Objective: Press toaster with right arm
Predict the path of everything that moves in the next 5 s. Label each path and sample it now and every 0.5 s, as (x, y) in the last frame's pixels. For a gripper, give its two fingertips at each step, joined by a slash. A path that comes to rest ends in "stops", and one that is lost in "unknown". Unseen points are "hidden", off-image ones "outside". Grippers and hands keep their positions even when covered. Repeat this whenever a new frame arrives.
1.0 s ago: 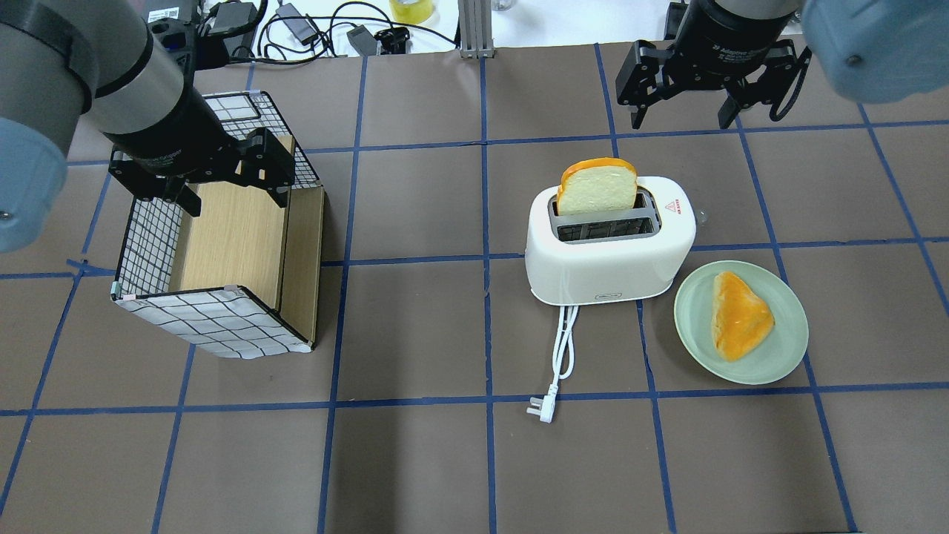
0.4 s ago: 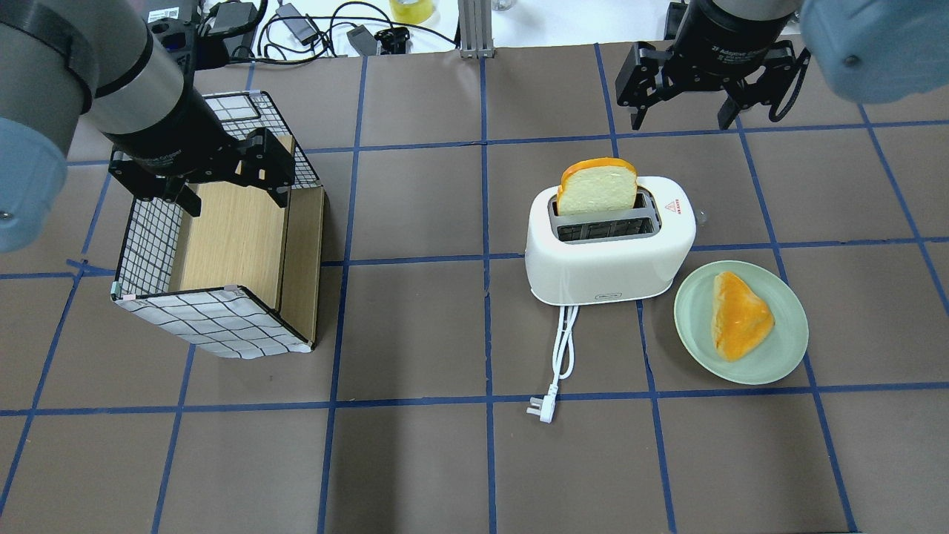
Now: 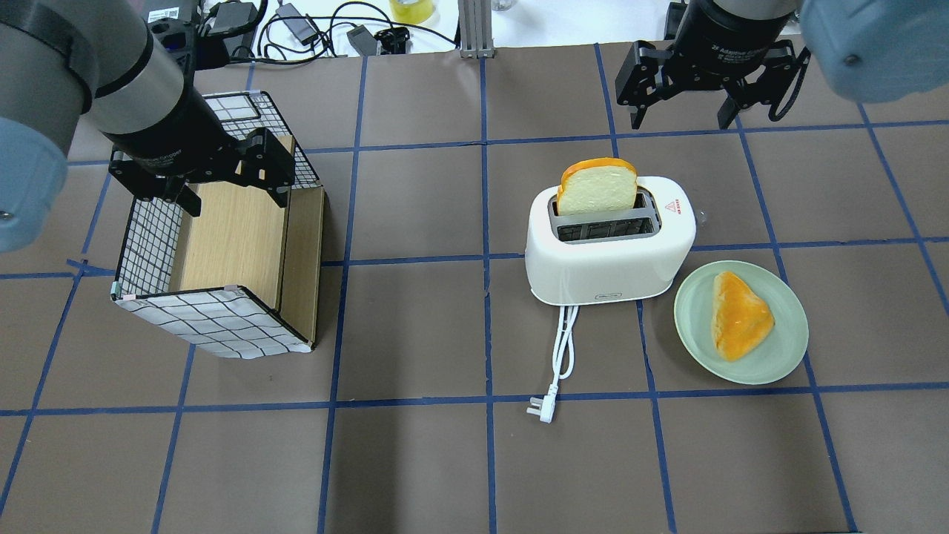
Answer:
robot's right gripper: (638, 122)/(718, 123) (648, 122)/(711, 123) (682, 131)/(682, 131) (711, 128)/(711, 128) (733, 137)/(733, 137) (701, 159)/(701, 159) (712, 168)/(712, 168) (705, 186)/(705, 186) (701, 199)/(701, 199) (699, 204)/(699, 204) (698, 209)/(698, 209)

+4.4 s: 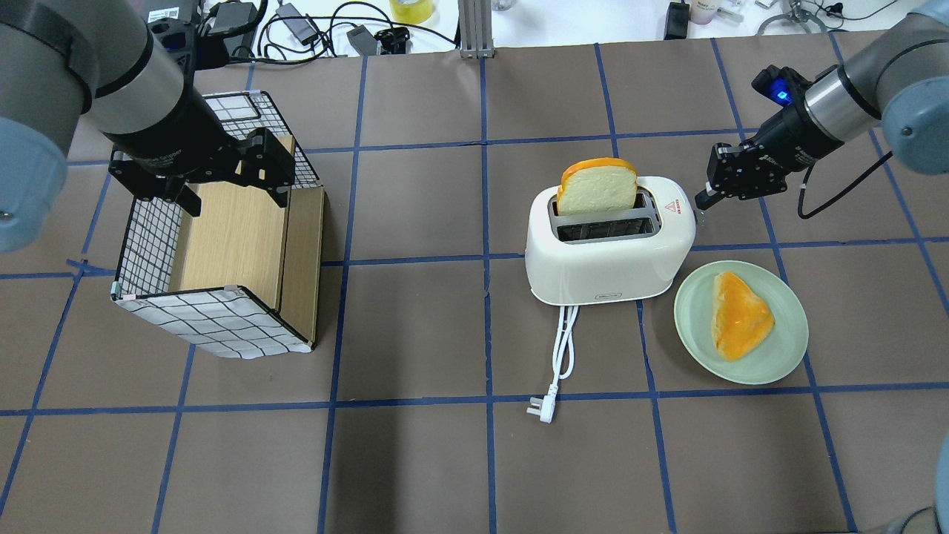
white bread slice: (598, 194) (598, 196) (598, 199) (598, 202) (598, 209) (598, 215) (598, 211) (598, 197) stops
robot's right gripper: (700, 203)/(700, 203) (698, 208)/(698, 208) (696, 211)/(696, 211) (694, 213)/(694, 213) (692, 216)/(692, 216) (689, 222)/(689, 222) (693, 216)/(693, 216) (710, 201)/(710, 201) (757, 174)/(757, 174) (778, 147)/(778, 147) (715, 147)/(715, 147)

